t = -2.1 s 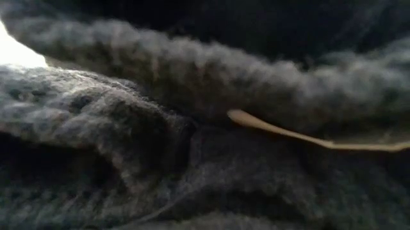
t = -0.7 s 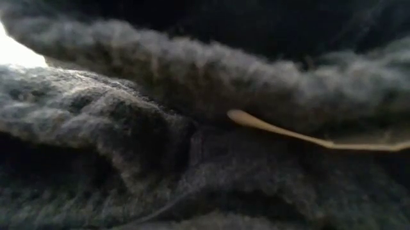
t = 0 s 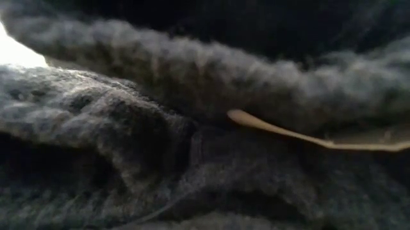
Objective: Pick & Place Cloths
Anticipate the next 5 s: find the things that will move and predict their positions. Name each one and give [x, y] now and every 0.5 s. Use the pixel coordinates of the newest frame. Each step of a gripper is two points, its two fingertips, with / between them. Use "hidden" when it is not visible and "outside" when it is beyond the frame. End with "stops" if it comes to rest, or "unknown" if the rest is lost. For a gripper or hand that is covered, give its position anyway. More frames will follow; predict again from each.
dark navy cloth: [205, 109] [205, 109] [205, 109] [205, 109] [205, 109] [205, 109] [205, 109] [205, 108] [207, 105] [197, 96] [135, 60]

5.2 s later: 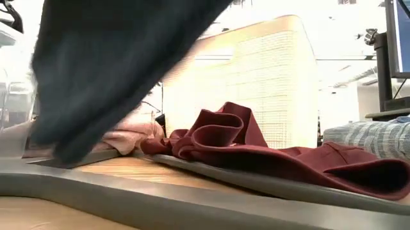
dark navy cloth: [109, 45] hidden hidden hidden hidden hidden hidden [173, 2] [167, 4] [170, 4] [174, 4]

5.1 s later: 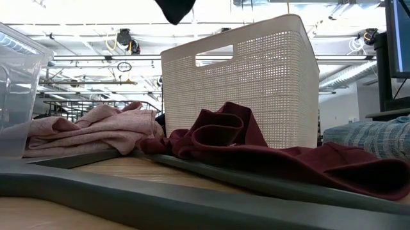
dark navy cloth: [175, 4] [156, 3] [138, 4] [117, 13] [97, 22] [107, 44] [132, 71] [138, 87] [133, 93] [128, 99] [119, 106]
black robot gripper: outside outside outside outside [102, 9]/[106, 6] [118, 26]/[122, 24] [140, 53]/[144, 51] [141, 69]/[145, 66] [131, 76]/[135, 74] [125, 83]/[129, 81] [118, 89]/[122, 88]

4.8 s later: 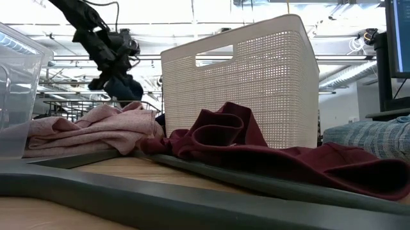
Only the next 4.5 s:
dark navy cloth: [124, 102] [111, 111] [102, 116] [101, 118] [101, 117] [98, 118] [95, 120] stops
black robot gripper: [124, 86]/[127, 84] [109, 95]/[113, 94] [96, 101]/[106, 100] [97, 102]/[107, 100] [101, 100]/[107, 99] [97, 102]/[101, 101] [93, 107]/[97, 106] [100, 94]/[113, 90] [130, 74]/[140, 67] [150, 69]/[154, 63]

